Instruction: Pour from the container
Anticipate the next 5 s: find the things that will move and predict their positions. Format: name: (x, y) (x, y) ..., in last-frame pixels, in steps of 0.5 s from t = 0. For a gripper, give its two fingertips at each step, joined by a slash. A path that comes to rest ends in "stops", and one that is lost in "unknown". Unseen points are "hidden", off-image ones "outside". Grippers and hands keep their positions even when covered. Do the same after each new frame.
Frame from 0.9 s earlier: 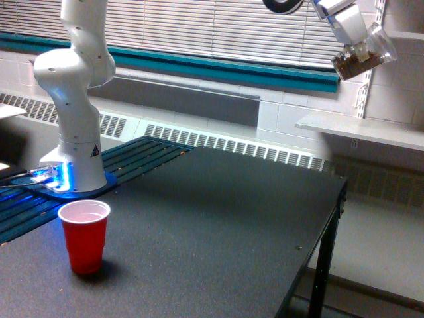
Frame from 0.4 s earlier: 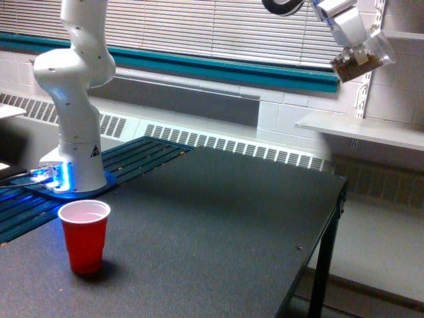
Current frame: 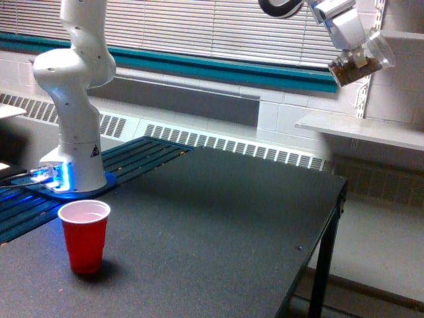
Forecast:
clear plastic jar: (361, 59) (352, 62) (303, 76) (212, 95) (111, 113) (66, 134) (55, 142) (43, 151) (41, 157) (42, 159) (43, 160)
brown almonds: (352, 72) (343, 75) (295, 91) (203, 112) (100, 129) (53, 147) (44, 153) (37, 162) (36, 167) (38, 169) (40, 171)
gripper: (359, 67)/(358, 66) (348, 70)/(347, 70) (302, 85)/(302, 86) (212, 107)/(214, 108) (112, 126)/(115, 126) (64, 144)/(67, 145) (54, 149)/(57, 150) (37, 157)/(40, 157) (38, 163)/(41, 163) stops

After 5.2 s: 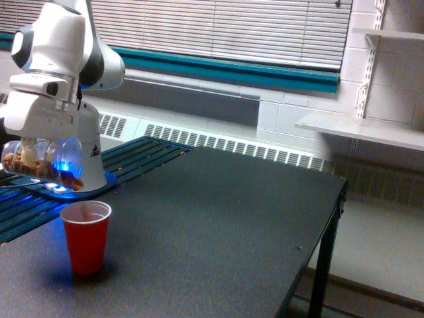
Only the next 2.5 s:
clear plastic jar: (43, 161) (41, 161) (40, 161) (38, 160) (34, 155) (30, 150)
brown almonds: (41, 172) (40, 173) (39, 173) (41, 177) (55, 189) (69, 201)
gripper: (40, 163)/(42, 163) (41, 162)/(43, 162) (38, 163)/(40, 163) (35, 161)/(37, 161) (34, 158)/(35, 159) (28, 152)/(29, 152)

